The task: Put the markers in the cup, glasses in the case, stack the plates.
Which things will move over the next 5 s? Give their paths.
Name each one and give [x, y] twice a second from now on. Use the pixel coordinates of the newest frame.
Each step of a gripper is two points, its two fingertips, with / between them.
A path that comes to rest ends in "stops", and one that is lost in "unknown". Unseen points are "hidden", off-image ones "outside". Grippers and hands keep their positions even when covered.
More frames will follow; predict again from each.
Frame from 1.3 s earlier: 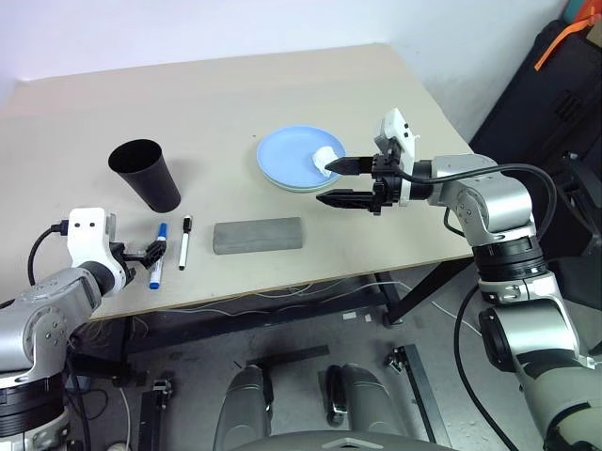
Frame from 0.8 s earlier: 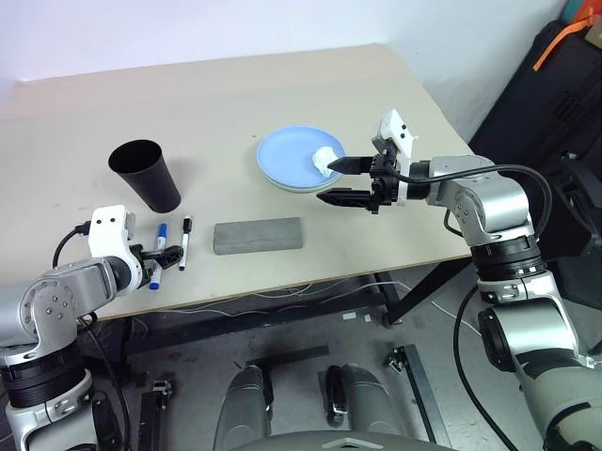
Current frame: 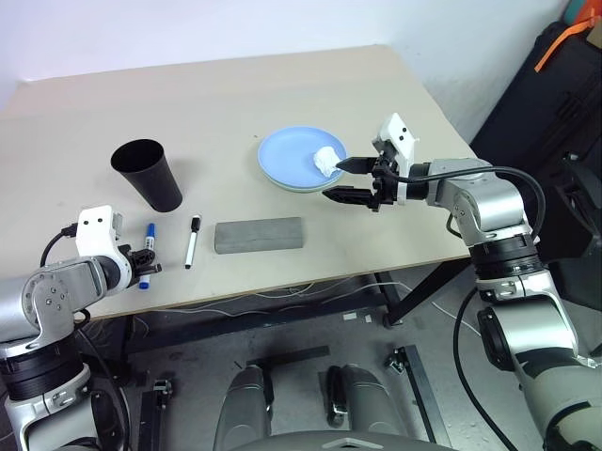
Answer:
blue-capped marker: [148, 256] [164, 232] [171, 107] [128, 91] hidden hidden hidden hidden [134, 178] stops
left gripper: [144, 254]/[153, 254] [166, 230]/[171, 232] [169, 112]/[179, 115] [124, 91]/[135, 95] [119, 101]/[146, 108] [115, 108]/[162, 121] [126, 146]/[175, 158] [143, 200]/[188, 206] [160, 238]/[202, 240] [161, 240]/[201, 241] [166, 239]/[197, 240]
right gripper: [336, 165]/[322, 192] [325, 166]/[314, 195] [321, 163]/[310, 195] [325, 162]/[312, 191] [328, 159]/[315, 189] [331, 158]/[318, 189] [334, 158]/[324, 190] [338, 159]/[332, 192] [340, 158]/[336, 192] [342, 154]/[335, 188] [342, 157]/[333, 189]

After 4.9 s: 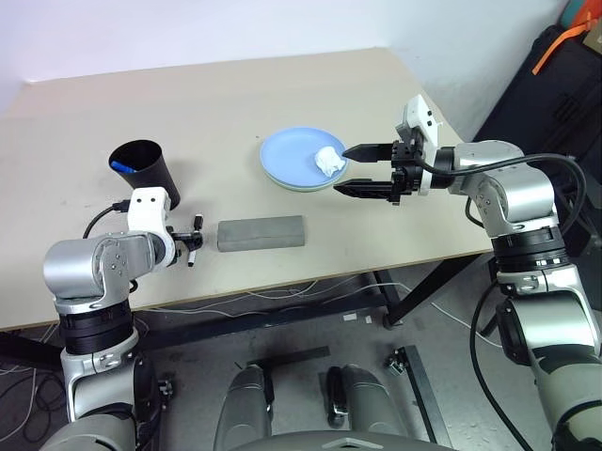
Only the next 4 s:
black-capped marker: [192, 242] [178, 238] [216, 197] [204, 156] [167, 126] [136, 104] [139, 129] hidden hidden
left gripper: [164, 240]/[201, 241] [173, 238]/[182, 238] [212, 200]/[220, 202] [200, 158]/[209, 161] [163, 128]/[172, 130] [132, 105]/[142, 106] [135, 127]/[149, 129] [120, 117]/[172, 130] [156, 165]/[194, 195]
right gripper: [341, 154]/[333, 187] [345, 167]/[333, 195] [343, 165]/[331, 194] [345, 163]/[332, 191] [349, 159]/[335, 189] [353, 157]/[339, 188] [356, 160]/[341, 192] stops

